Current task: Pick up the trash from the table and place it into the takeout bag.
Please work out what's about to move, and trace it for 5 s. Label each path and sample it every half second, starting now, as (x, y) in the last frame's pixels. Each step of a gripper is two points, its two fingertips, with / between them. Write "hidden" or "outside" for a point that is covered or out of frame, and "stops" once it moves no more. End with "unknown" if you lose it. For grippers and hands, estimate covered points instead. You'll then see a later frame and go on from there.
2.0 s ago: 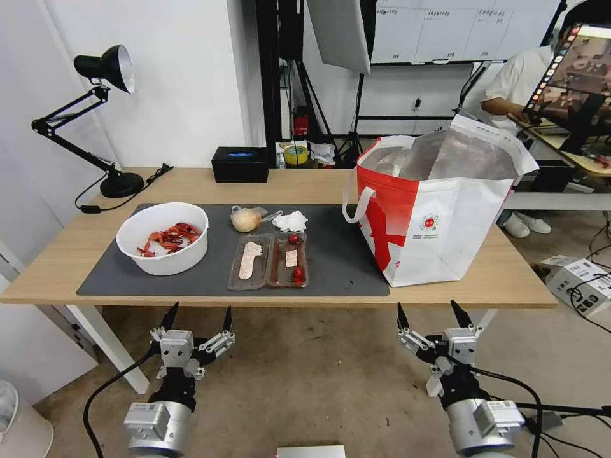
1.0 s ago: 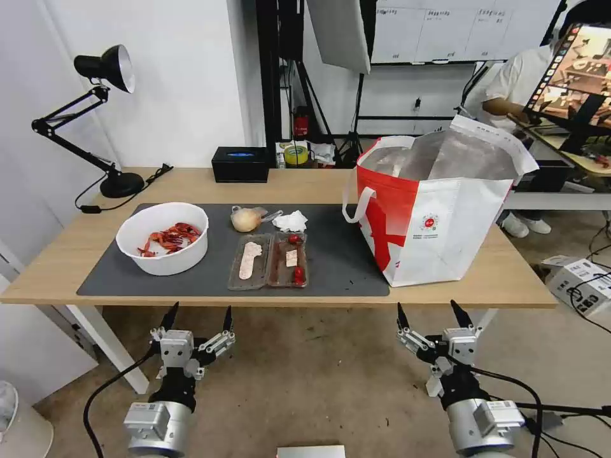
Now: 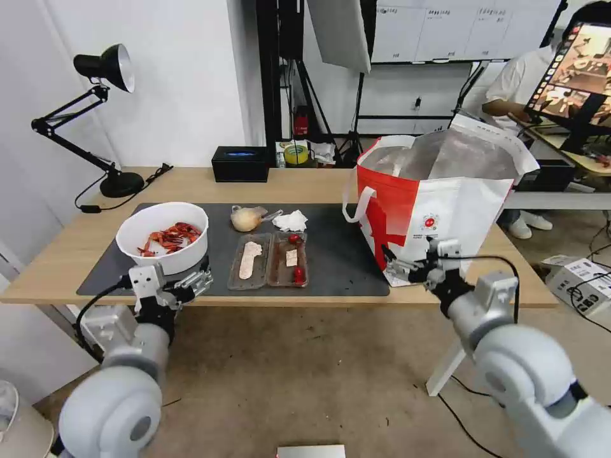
robot's left gripper: (158, 268)/(207, 259) (166, 278)/(213, 269) (173, 284)/(218, 273) (187, 290)/(229, 275) (224, 292)/(246, 258) (243, 292)/(262, 258) (248, 296)/(269, 264) (251, 294)/(271, 263) (250, 292)/(269, 260) (256, 292)/(274, 260) (256, 288)/(273, 256)
robot's right gripper: (428, 242)/(384, 249) (418, 243)/(376, 253) (413, 244)/(371, 253) (411, 245)/(370, 254) (411, 245)/(370, 254) (413, 245)/(372, 254) (417, 245)/(375, 254) (418, 247)/(376, 255) (418, 248)/(377, 256) stops

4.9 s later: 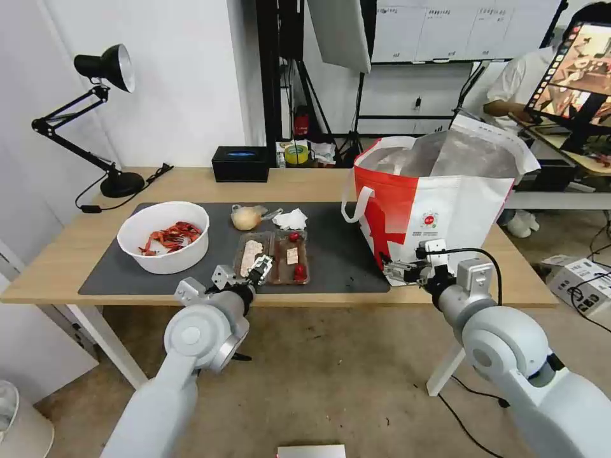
clear plastic clamshell food box: (270, 259) (270, 256) (277, 253) (285, 251) (289, 255) stops
robot's left gripper: (257, 289)/(274, 257) (248, 274)/(262, 241) (244, 256)/(254, 221) (265, 251)/(277, 218) (271, 246)/(295, 222) (275, 233)/(300, 246) (287, 255)/(292, 259) (287, 260)/(288, 260) (288, 263)/(288, 263) stops
robot's right gripper: (423, 247)/(382, 255) (423, 247)/(382, 254) (423, 248)/(381, 255) (426, 247)/(384, 253) (425, 244)/(382, 250) (399, 226)/(362, 223) (366, 234)/(333, 225) (336, 237)/(304, 229) (327, 245)/(295, 235) (316, 257)/(285, 245) (311, 259)/(279, 246)

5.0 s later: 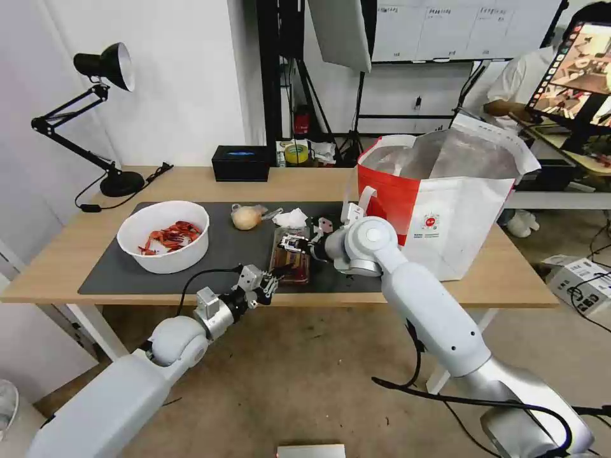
clear plastic clamshell food box: (289, 256) (289, 256) (289, 256) (295, 253) (304, 234) (331, 170) (401, 118) (426, 129) hidden hidden hidden
robot's left gripper: (291, 266)/(291, 266) (292, 269)/(292, 269) (291, 268)/(291, 268) (282, 267)/(282, 267) (263, 260)/(264, 261) (240, 267)/(259, 276) (237, 267)/(270, 283) (237, 267)/(270, 282) (239, 264)/(272, 281) (234, 262)/(267, 278) (201, 258)/(236, 273)
robot's right gripper: (311, 259)/(279, 246) (307, 261)/(278, 250) (302, 262)/(290, 257) (298, 255)/(297, 255) (315, 234)/(315, 234) (323, 167)/(323, 167) (428, 110)/(428, 109) (433, 127)/(433, 127) (439, 149)/(426, 139) (436, 134)/(400, 115) (380, 163)/(337, 175)

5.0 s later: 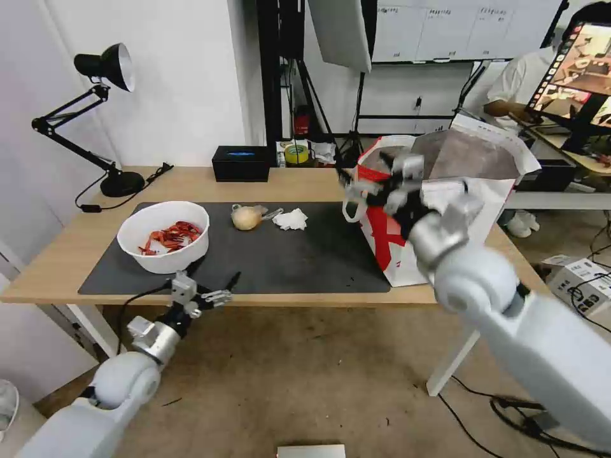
robot's left gripper: (201, 258)/(236, 273) (170, 274)/(208, 287) (155, 288)/(193, 301) (154, 298)/(192, 310) (156, 298)/(194, 310) (157, 296)/(195, 309) (155, 297)/(194, 309) (155, 294)/(193, 305) (153, 292)/(192, 302) stops
robot's right gripper: (380, 163)/(337, 175) (404, 233)/(361, 251) (406, 290)/(366, 304) (404, 291)/(365, 303) (401, 293)/(362, 305) (370, 266)/(332, 280) (330, 240)/(293, 254) (308, 224)/(274, 232) (307, 211)/(275, 217) (313, 211)/(281, 217) (311, 217)/(279, 222)

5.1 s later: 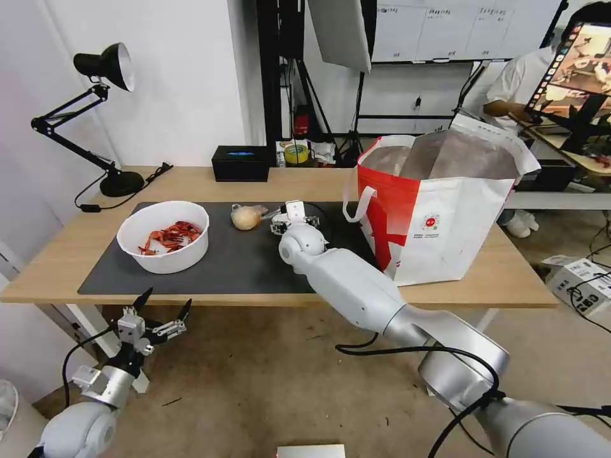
crumpled white tissue: (290, 220) (290, 214) (289, 207) (298, 195) (348, 160) (397, 124) hidden hidden hidden hidden hidden
robot's left gripper: (152, 290)/(191, 300) (155, 290)/(193, 300) (156, 289)/(195, 299) (155, 282)/(194, 293) (154, 285)/(193, 296) (161, 281)/(200, 292) (166, 282)/(204, 293) (167, 280)/(205, 291) (161, 278)/(200, 290) (158, 281)/(197, 292) (154, 286)/(193, 296)
robot's right gripper: (311, 218)/(279, 222) (303, 221)/(282, 224) (293, 222)/(290, 222) (289, 204)/(289, 204) (329, 158)/(328, 158) (406, 122)/(406, 122) (419, 125)/(405, 123) (434, 127)/(395, 124) (408, 140)/(362, 142) (400, 207)/(356, 222) (399, 279)/(358, 290)

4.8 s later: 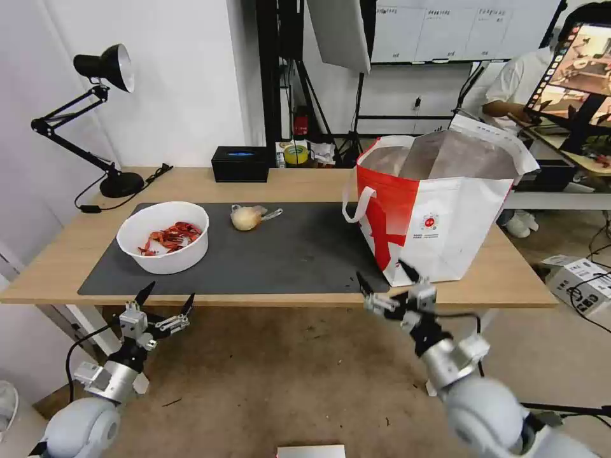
robot's left gripper: (155, 284)/(194, 294) (151, 291)/(190, 301) (150, 295)/(189, 305) (148, 296)/(187, 307) (146, 292)/(186, 302) (141, 292)/(181, 302) (139, 291)/(180, 301) (146, 288)/(186, 298) stops
robot's right gripper: (399, 265)/(359, 277) (395, 295)/(355, 307) (393, 300)/(353, 311) (392, 302)/(353, 312) (373, 259)/(335, 273) (318, 214)/(282, 230) (281, 198)/(248, 211) (269, 197)/(238, 208) (266, 195)/(237, 206) (267, 201)/(239, 215) (265, 206)/(240, 222)

